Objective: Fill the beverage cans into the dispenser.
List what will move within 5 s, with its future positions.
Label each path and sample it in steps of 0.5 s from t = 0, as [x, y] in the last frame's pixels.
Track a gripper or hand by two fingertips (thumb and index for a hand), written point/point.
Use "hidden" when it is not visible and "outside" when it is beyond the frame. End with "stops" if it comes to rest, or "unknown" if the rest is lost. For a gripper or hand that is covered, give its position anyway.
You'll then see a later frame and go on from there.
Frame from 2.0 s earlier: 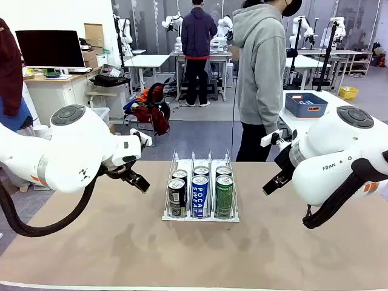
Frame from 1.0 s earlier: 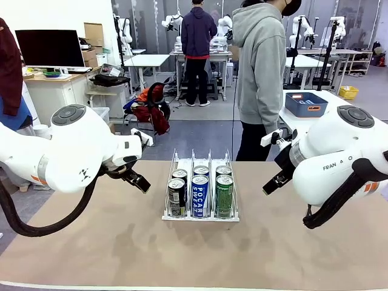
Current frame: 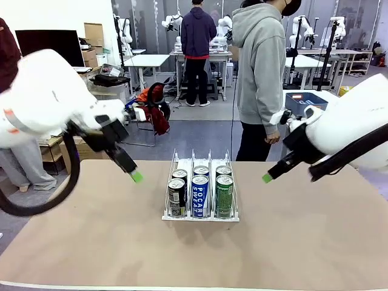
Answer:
robot's left gripper: [138, 180]/[128, 170] [122, 148]/[116, 138] [125, 150]/[119, 139] [119, 105]/[115, 101] [117, 74]/[112, 72] [119, 66]/[110, 62] [120, 67]/[112, 64] [120, 66]/[112, 63] [119, 56]/[112, 54] stops
robot's right gripper: [282, 167]/[267, 178] [313, 145]/[300, 154] [310, 147]/[298, 156] [327, 100]/[315, 108] [334, 67]/[320, 73] [337, 59]/[321, 63] [336, 58]/[321, 63] [342, 47]/[328, 50] [345, 40]/[331, 42] stops

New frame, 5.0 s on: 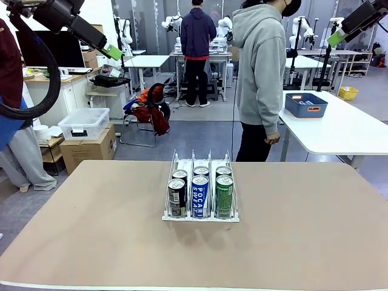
blue plastic bin with orange handles: [306, 105] [306, 105] [306, 105] [305, 96] [301, 88] [295, 86] [286, 93] [253, 107] [210, 113] [192, 117] [191, 119]
green and white soda can: [305, 104] [305, 104] hidden hidden hidden hidden [278, 92] hidden hidden [187, 113] [186, 115]
hand on the left: [278, 141]/[273, 144] [279, 134]/[274, 138] [318, 105]/[319, 110] [316, 97]/[314, 102] [310, 89]/[306, 95] [298, 87]/[292, 93] [267, 93]/[263, 99] [227, 102]/[224, 112] [179, 104]/[176, 114] [160, 109]/[155, 117] [159, 113]/[155, 121]
hand on the right: outside outside outside [290, 81]/[293, 82] [289, 76]/[293, 77] [295, 77]/[298, 78] [296, 84]/[303, 83] [273, 97]/[283, 96] [239, 101]/[247, 111] [228, 103]/[230, 115] [227, 105]/[229, 119]

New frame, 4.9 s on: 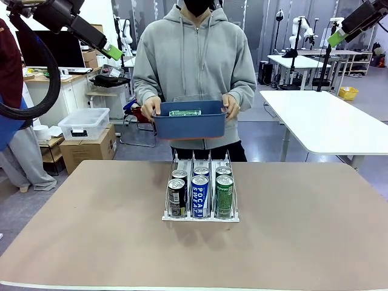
blue plastic bin with orange handles: [189, 119] [197, 118] [206, 116] [207, 116] [202, 112] [192, 111] [190, 112] [198, 109] [204, 110] [205, 112] [206, 114]
green and white soda can: [185, 115] [192, 114] [201, 113] [202, 109] [225, 74] [265, 63] [277, 67] [280, 71] [289, 81] [289, 78] [289, 76]
black Pepsi can: hidden hidden hidden hidden hidden hidden hidden [192, 105] [198, 106] [198, 108] [199, 110]
hand on the left: [158, 113]/[154, 122] [164, 110]/[161, 119] [175, 108]/[169, 116] [176, 109]/[170, 116] [173, 106]/[167, 113] [164, 104]/[157, 110] [160, 104]/[155, 111] [165, 103]/[162, 111] [171, 103]/[167, 112] [172, 105]/[168, 113] [173, 107]/[168, 115]
hand on the right: [226, 105]/[227, 119] [233, 105]/[235, 119] [206, 104]/[209, 109] [203, 102]/[206, 111] [223, 72]/[222, 79] [256, 64]/[270, 73] [267, 64]/[284, 77] [269, 67]/[287, 80] [279, 76]/[298, 90] [278, 74]/[297, 88] [277, 71]/[297, 85]
robot's right gripper: [345, 39]/[331, 42] [345, 39]/[331, 42] [345, 39]/[331, 42] [345, 39]/[331, 42] [345, 39]/[331, 42] [345, 39]/[331, 42] [345, 39]/[331, 42] [345, 39]/[331, 42] [345, 39]/[331, 42] [342, 41]/[328, 44] [323, 56]/[312, 57]

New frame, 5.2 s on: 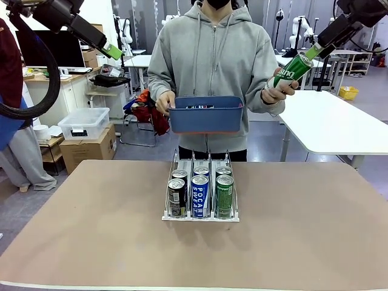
blue plastic bin with orange handles: [206, 115] [207, 116] [207, 116] [208, 116] [207, 116] [208, 116] [208, 115] [206, 116] [205, 115] [198, 115] [195, 115]
black Pepsi can: [199, 110] [200, 111] [201, 111] [202, 111] [202, 111] [201, 111] [202, 110] [201, 110] [200, 110] [193, 110] [189, 112]
hand on the left: [173, 107]/[169, 115] [174, 108]/[170, 116] [175, 109]/[170, 116] [176, 109]/[171, 116] [176, 109]/[170, 116] [176, 108]/[171, 116] [176, 108]/[171, 115] [175, 108]/[170, 115] [174, 107]/[168, 115] [166, 108]/[161, 116] [163, 109]/[158, 117]
hand on the right: [277, 70]/[296, 84] [277, 68]/[296, 82] [278, 67]/[296, 81] [278, 66]/[297, 81] [278, 67]/[297, 81] [278, 68]/[298, 81] [278, 66]/[297, 80] [278, 65]/[299, 83] [280, 60]/[311, 90] [282, 112]/[308, 101] [267, 128]/[284, 118]
robot's right gripper: [320, 56]/[308, 57] [312, 60]/[301, 60] [305, 63]/[294, 63] [300, 67]/[290, 66] [297, 69]/[290, 69] stops

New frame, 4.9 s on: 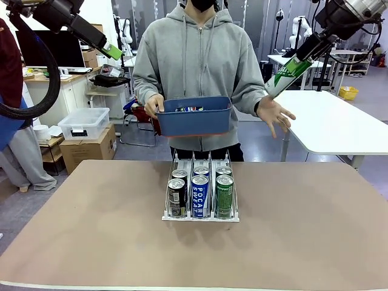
blue plastic bin with orange handles: [194, 116] [201, 110] [209, 111] [213, 111] stops
green and white soda can: [288, 76] [288, 77] [289, 87] [288, 111] [278, 134] [269, 145] [268, 151] [260, 176] [250, 194] [244, 197] [238, 200]
black Pepsi can: [189, 112] hidden hidden [207, 107] stops
hand on the left: [162, 111]/[157, 119] [170, 102]/[164, 111] [178, 102]/[173, 112] [181, 102]/[177, 112] stops
hand on the right: [275, 137]/[295, 118] [236, 93]/[239, 119] [242, 96]/[245, 118] [246, 97]/[248, 119] stops
robot's right gripper: [296, 69]/[289, 69] [296, 71]/[289, 70] [296, 80]/[290, 81] [298, 104]/[293, 109] [286, 127]/[279, 136] [279, 137]/[270, 145] [277, 145]/[268, 153] [267, 168]/[260, 178] [258, 185]/[250, 195] [246, 187]/[235, 197] [247, 191]/[236, 200]

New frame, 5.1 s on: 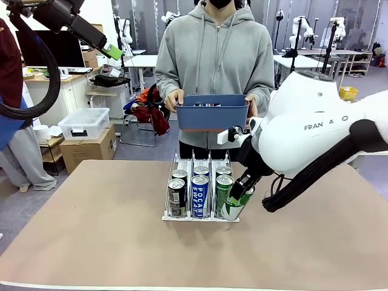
green and white soda can: [237, 200] [233, 197] [229, 194] [226, 192] [225, 194] stops
green soda can: [224, 196] [223, 193] [222, 189] stops
green soda can: [223, 186] [223, 182] [223, 179] stops
robot's right gripper: [246, 191]/[236, 201] [241, 185]/[231, 194] [240, 177]/[229, 185] [233, 183]/[222, 190] [234, 180]/[220, 191] [235, 172]/[218, 184] [237, 168]/[219, 178] [239, 158]/[222, 169] [264, 104]/[253, 115] [281, 57]/[268, 61] [293, 33]/[280, 31]

